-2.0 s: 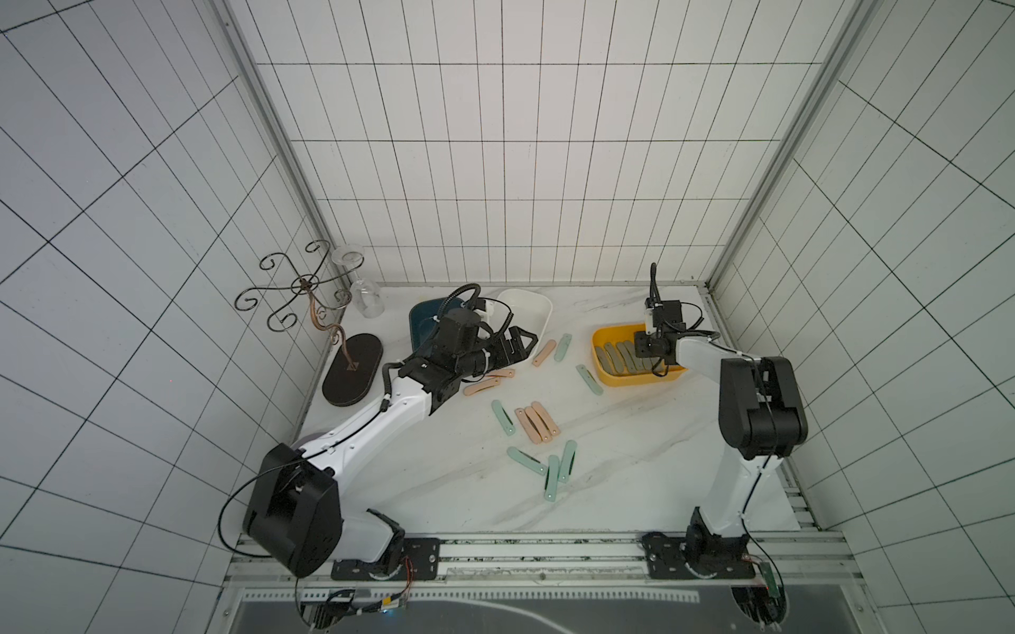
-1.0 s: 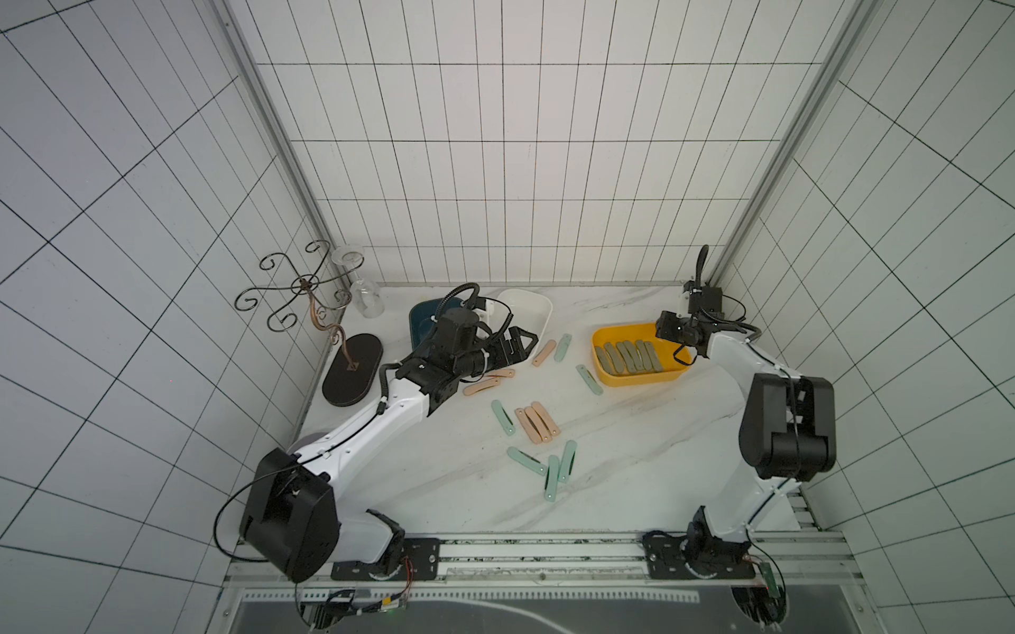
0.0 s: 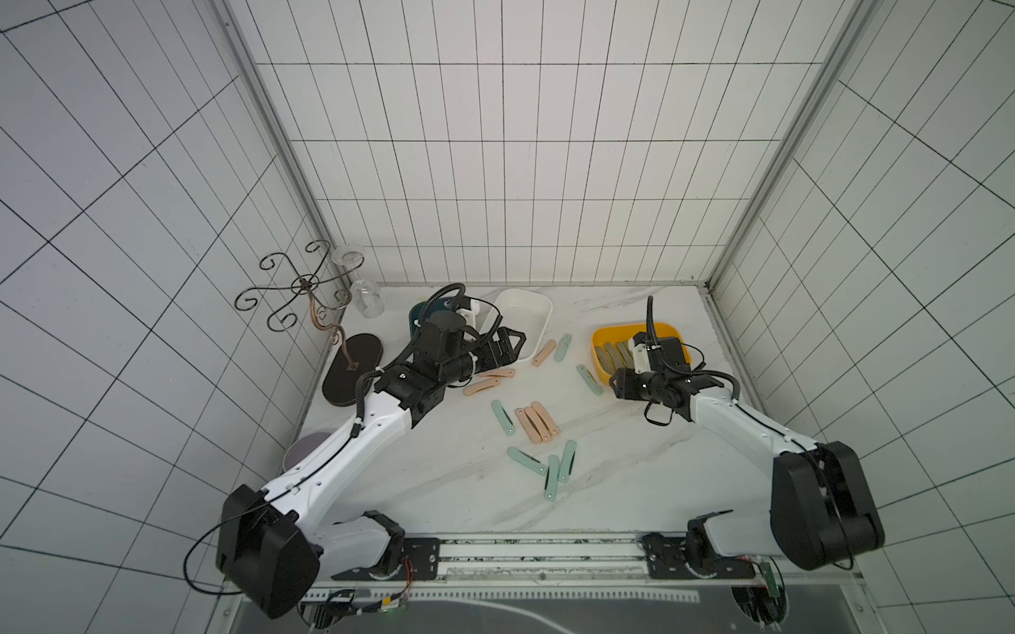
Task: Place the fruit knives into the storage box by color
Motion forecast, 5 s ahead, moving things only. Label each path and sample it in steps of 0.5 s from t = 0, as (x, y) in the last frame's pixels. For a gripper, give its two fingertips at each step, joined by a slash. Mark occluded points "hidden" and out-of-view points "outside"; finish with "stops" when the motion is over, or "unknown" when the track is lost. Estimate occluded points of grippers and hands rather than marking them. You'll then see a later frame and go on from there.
white storage box: (520, 325) (520, 325) (520, 325) (520, 325) (521, 325) (523, 325) (533, 331) (544, 338) stops
pink fruit knife: (544, 352) (544, 352) (544, 352) (544, 352) (544, 352) (545, 352) (551, 359) (558, 367) stops
robot's left gripper: (493, 347)/(524, 337) (489, 349)/(521, 339) (487, 350)/(520, 340) (498, 342)/(532, 334) (529, 322)/(561, 319) (542, 324)/(572, 322) (557, 343)/(587, 343) (553, 367)/(583, 368) (541, 356)/(572, 357) (491, 367)/(521, 358) (500, 368)/(528, 358)
robot's right gripper: (609, 382)/(627, 384) (617, 379)/(634, 381) (618, 379)/(634, 382) (594, 370)/(611, 371) (600, 375)/(619, 375) (606, 379)/(625, 380) (607, 379)/(626, 380) (607, 381)/(627, 381) (599, 385)/(618, 385) (571, 328)/(588, 328) (559, 332)/(574, 332)

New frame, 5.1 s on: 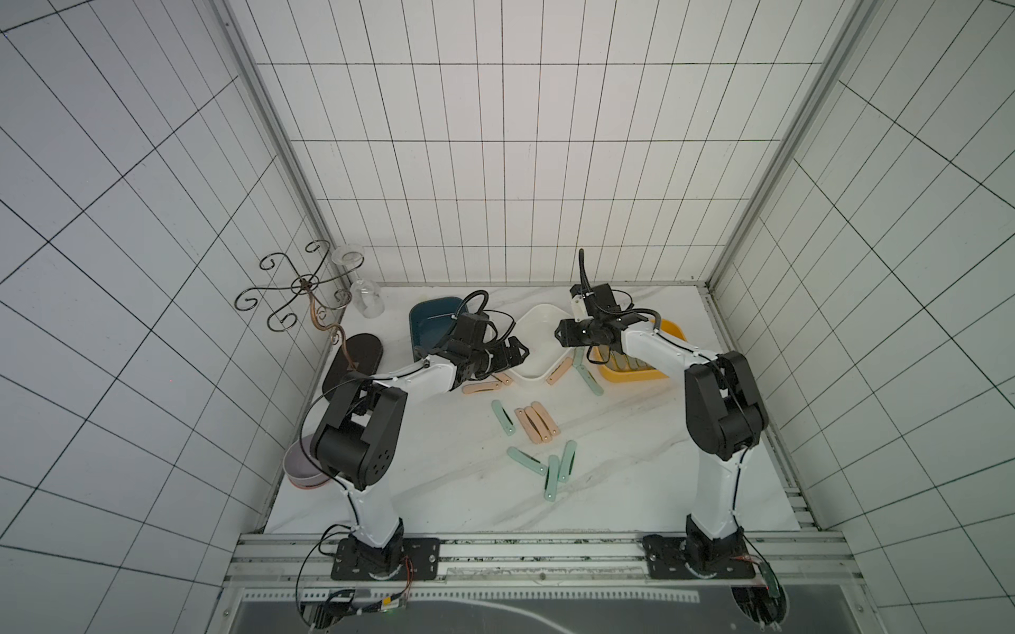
robot's left gripper: (501, 363)/(528, 352) (502, 343)/(526, 329) (496, 338)/(519, 324) (495, 345)/(518, 331) (496, 346)/(519, 331) (496, 345)/(519, 331) (496, 345)/(519, 331) (497, 344)/(520, 329) (495, 343)/(518, 328) (494, 338)/(516, 323) (492, 327)/(514, 312)
robot's right gripper: (554, 335)/(568, 334) (521, 351)/(535, 349) (562, 308)/(582, 310) (566, 299)/(586, 302) (560, 299)/(577, 301) (563, 298)/(582, 301) (572, 308)/(591, 313) (559, 313)/(574, 316) (559, 314)/(573, 317) (559, 328)/(574, 331) (555, 329)/(575, 333)

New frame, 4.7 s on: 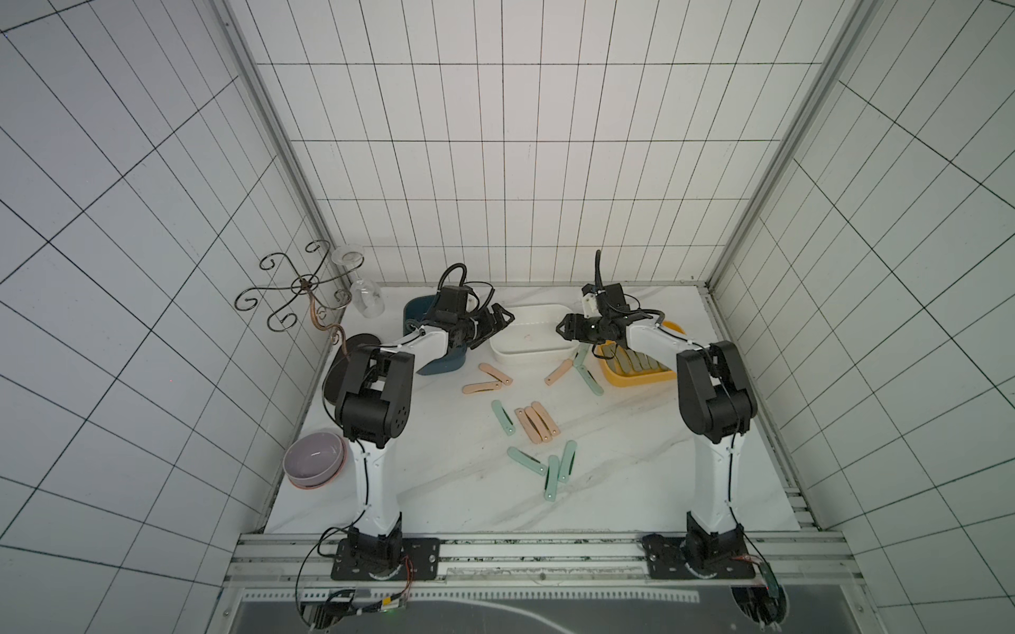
mint green fruit knife: (568, 461) (568, 461) (568, 461) (568, 461) (568, 461) (568, 461) (568, 461) (575, 459) (583, 456) stops
robot's left gripper: (493, 333)/(515, 318) (489, 326)/(511, 310) (484, 312)/(506, 296) (483, 307)/(505, 291) (477, 352)/(502, 339) (483, 367)/(509, 355) stops
robot's right gripper: (556, 329)/(574, 332) (557, 330)/(578, 332) (562, 330)/(584, 332) (553, 320)/(573, 318) (563, 417)/(586, 413) (560, 461)/(584, 456) (561, 465)/(583, 460) (578, 458)/(598, 452) (581, 449)/(602, 444) (572, 440)/(590, 435) (571, 441)/(587, 436)

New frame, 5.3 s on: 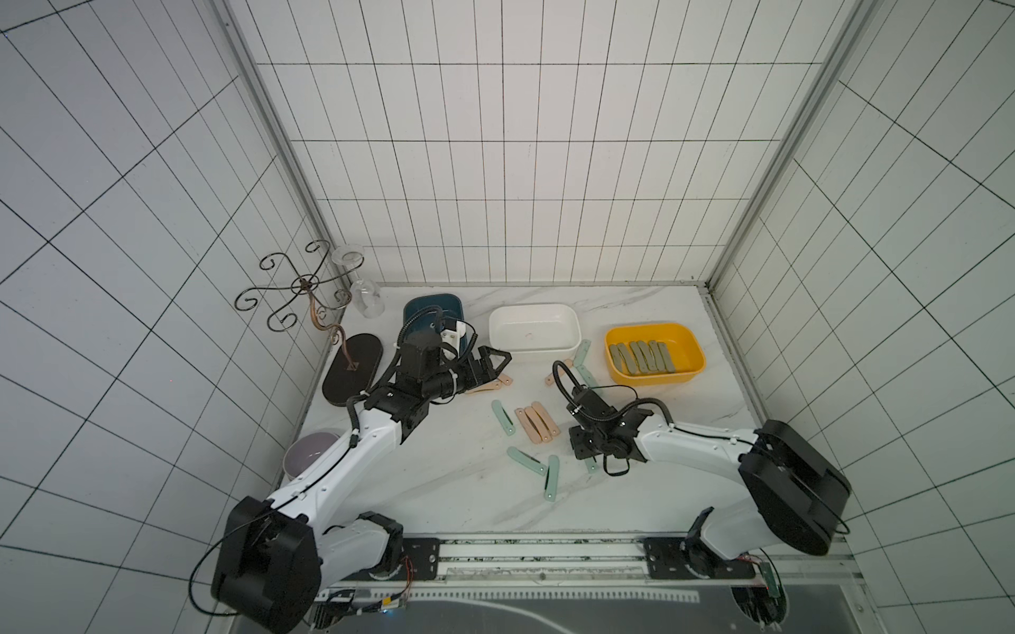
mint green fruit knife: (588, 453) (588, 453) (589, 439) (583, 371) (573, 330) (564, 327) (562, 332) stops
robot's right gripper: (573, 442)/(589, 438) (577, 441)/(586, 439) (578, 436)/(586, 434) (575, 345)/(582, 344) (566, 306)/(573, 307) (560, 317)/(566, 317) (555, 322)/(565, 322) (546, 309)/(560, 309) (567, 319)/(584, 317) (579, 363)/(599, 360) (579, 381)/(599, 377)

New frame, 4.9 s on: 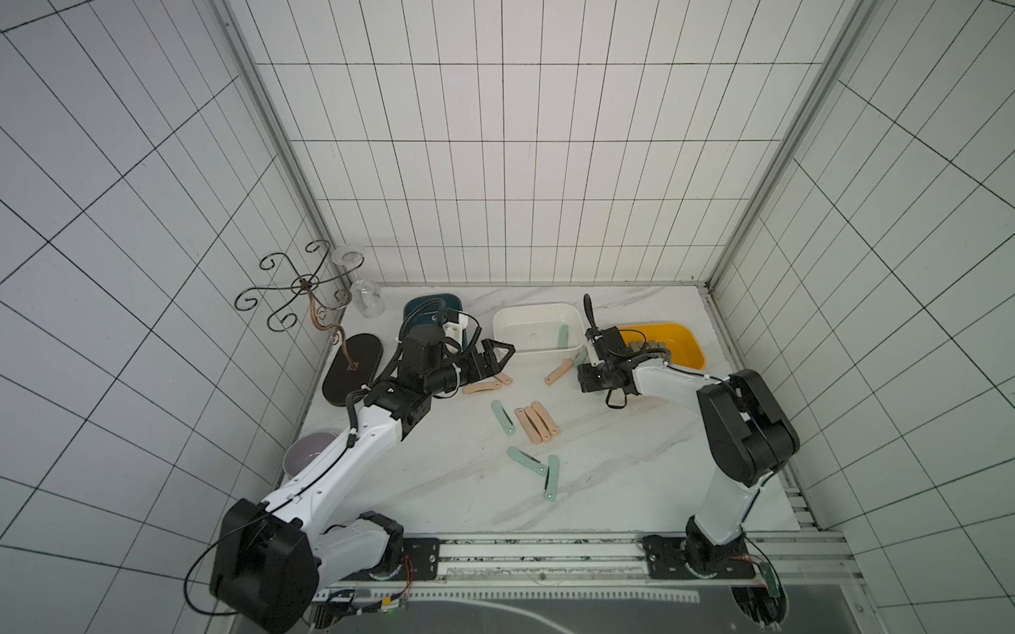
mint green fruit knife: (590, 379) (588, 379) (587, 377) (588, 365) (565, 335) (556, 327) (553, 331) (552, 335) (552, 336) hidden (552, 336)
robot's left gripper: (487, 360)/(513, 349) (488, 360)/(514, 349) (489, 361)/(515, 350) (491, 358)/(517, 346) (494, 352)/(520, 340) (495, 352)/(520, 340) (495, 352)/(520, 340) (495, 352)/(520, 340) (486, 347)/(511, 335) (433, 357)/(456, 339) (422, 361)/(444, 342)
robot's right gripper: (579, 379)/(598, 375) (580, 380)/(593, 377) (578, 379)/(587, 377) (582, 362)/(590, 361) (558, 335)/(566, 334) (550, 324)/(558, 324) (550, 328)/(558, 328) (548, 329)/(560, 330) (539, 309)/(552, 309) (500, 356)/(514, 350) (485, 409)/(501, 399)

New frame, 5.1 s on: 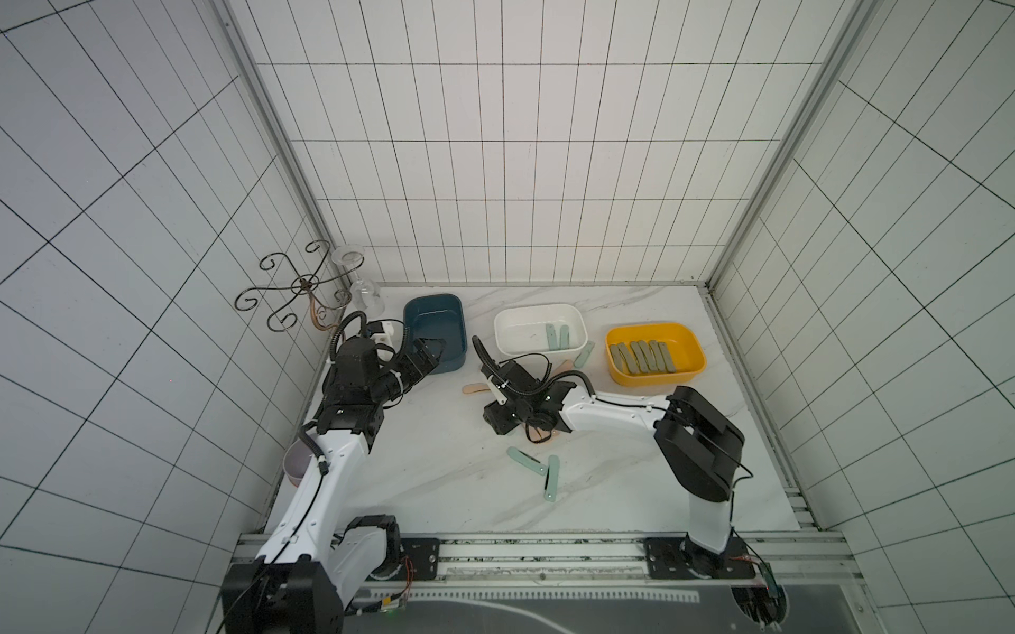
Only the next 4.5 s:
mint green fruit knife: (503, 417) (503, 417) (503, 417) (502, 417) (500, 413) (513, 377) (538, 316) (541, 321) (540, 327) (539, 334)
robot's left gripper: (423, 362)/(444, 342) (425, 361)/(445, 341) (426, 360)/(446, 340) (426, 359)/(446, 339) (426, 358)/(446, 338) (430, 355)/(449, 336) (445, 347)/(466, 329) (455, 343)/(477, 326) stops
robot's right gripper: (486, 416)/(502, 406) (491, 424)/(507, 414) (494, 423)/(506, 416) (495, 423)/(503, 418) (494, 419)/(501, 414) (510, 384)/(518, 380) (538, 305)/(546, 304) (540, 326)/(547, 325) stops

